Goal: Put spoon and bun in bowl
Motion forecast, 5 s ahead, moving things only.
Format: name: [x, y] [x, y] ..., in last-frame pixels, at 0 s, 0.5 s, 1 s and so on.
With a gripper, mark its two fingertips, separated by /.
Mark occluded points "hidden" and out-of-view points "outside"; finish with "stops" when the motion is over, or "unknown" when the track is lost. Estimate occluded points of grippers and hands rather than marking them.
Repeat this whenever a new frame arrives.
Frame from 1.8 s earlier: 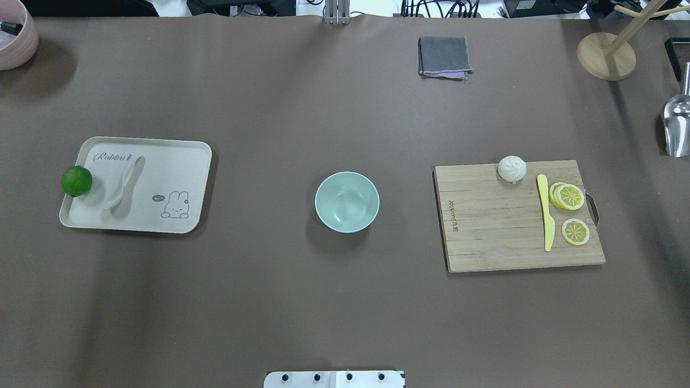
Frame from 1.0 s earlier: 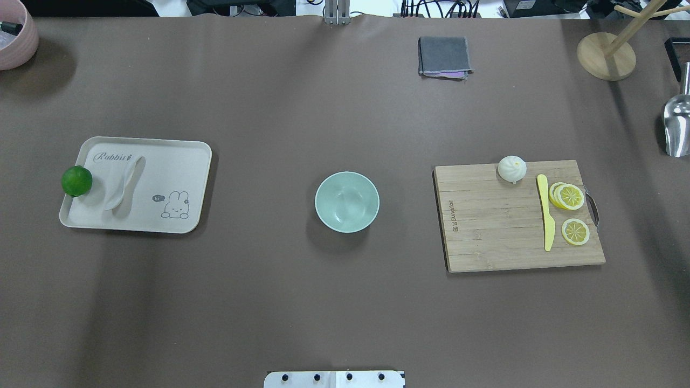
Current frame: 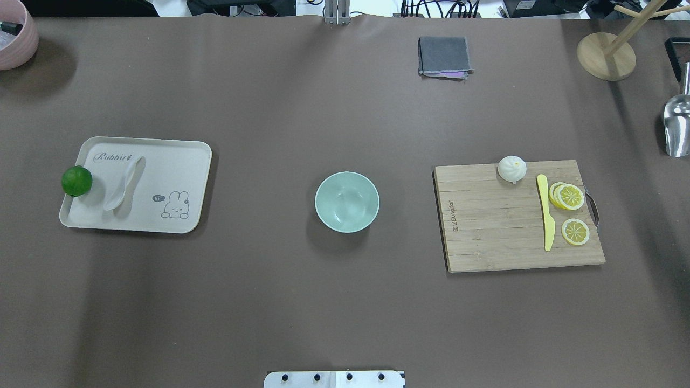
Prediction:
white ceramic spoon: [122, 186] [122, 186] [122, 186] [122, 186] [122, 186] [122, 186] [122, 186] [122, 186] [124, 186] [143, 175] [206, 157]
robot's left gripper: outside outside outside outside outside outside/[18, 156] [79, 145]/[115, 151] [109, 163]/[140, 169] [120, 175]/[144, 181] [139, 174]/[145, 176] [197, 147]/[203, 148]
robot's right gripper: outside outside outside [686, 144]/outside [662, 143]/outside [599, 146]/[630, 134] [557, 150]/[587, 138] [530, 156]/[560, 144] [520, 159]/[549, 147] [516, 160]/[545, 148] [504, 171]/[533, 157]

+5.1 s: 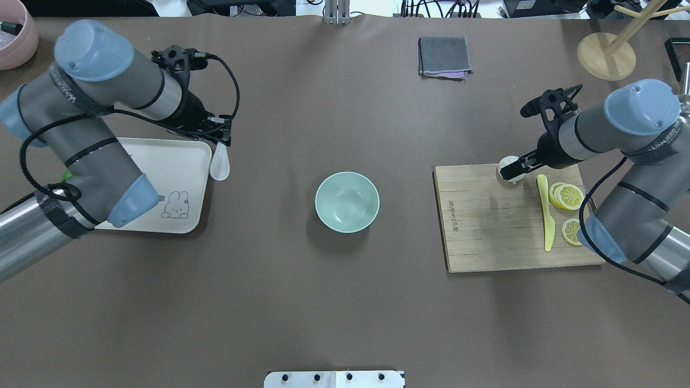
white ceramic spoon: [221, 153] [287, 163] [331, 183] [343, 194] stops
white steamed bun: [512, 168] [509, 168] [497, 162] [454, 157] [400, 176] [346, 209] stops
robot's left gripper: [213, 145]/[219, 145] [285, 152]/[292, 151] [324, 164]/[331, 163] [339, 190]/[347, 189] [252, 160]/[291, 157] [179, 134]/[217, 132] [168, 134]/[207, 132] [71, 134]/[108, 142] outside outside outside
robot's right gripper: [502, 173]/[531, 160] [502, 177]/[522, 168] [499, 172]/[507, 169] [454, 160]/[461, 158] [373, 183]/[378, 182] [335, 209]/[348, 208] [348, 194]/[385, 193] [453, 159]/[491, 154] [601, 139]/[636, 130] [663, 147]/outside [666, 153]/outside

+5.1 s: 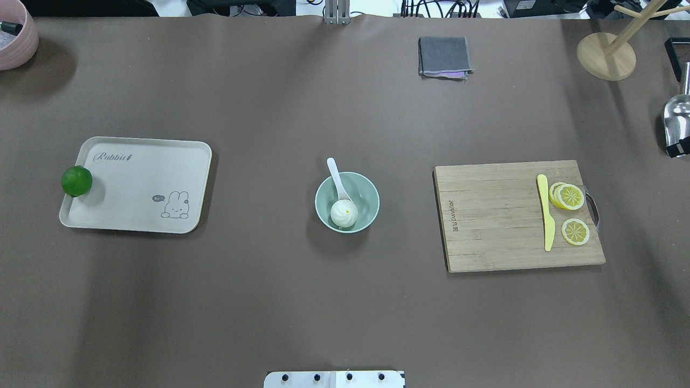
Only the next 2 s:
robot's right gripper: [666, 153]/outside [667, 155]/outside [667, 159]/outside outside outside

